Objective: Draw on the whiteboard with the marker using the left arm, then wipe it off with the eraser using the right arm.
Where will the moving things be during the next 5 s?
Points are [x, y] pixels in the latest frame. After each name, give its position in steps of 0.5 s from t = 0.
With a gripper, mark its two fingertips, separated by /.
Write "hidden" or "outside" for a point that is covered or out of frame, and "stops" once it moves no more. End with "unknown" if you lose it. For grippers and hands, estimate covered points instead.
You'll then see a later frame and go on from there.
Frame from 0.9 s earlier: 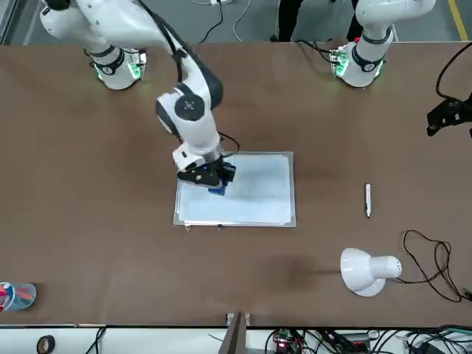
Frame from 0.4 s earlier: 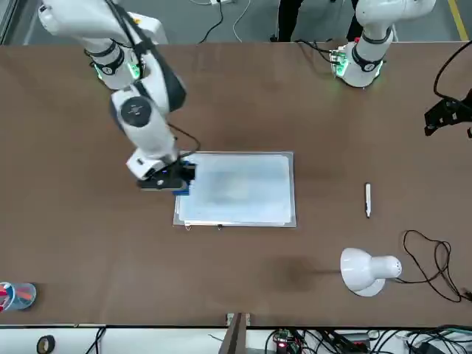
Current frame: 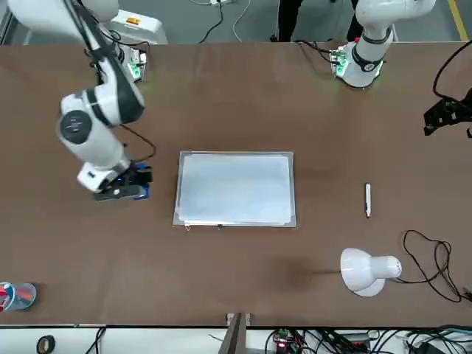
blue eraser: [141, 181] [97, 188] [73, 197] [72, 203] [71, 209] [72, 209] [74, 208] stops
left gripper: [132, 183]/[150, 181] [88, 190]/[105, 187] [64, 199]/[82, 195] [63, 205]/[81, 202] [62, 210]/[80, 208] [63, 210]/[80, 209] [65, 209]/[83, 209] [63, 209]/[87, 209] [58, 208]/[86, 208] [46, 204]/[75, 204] [20, 195]/[45, 196]

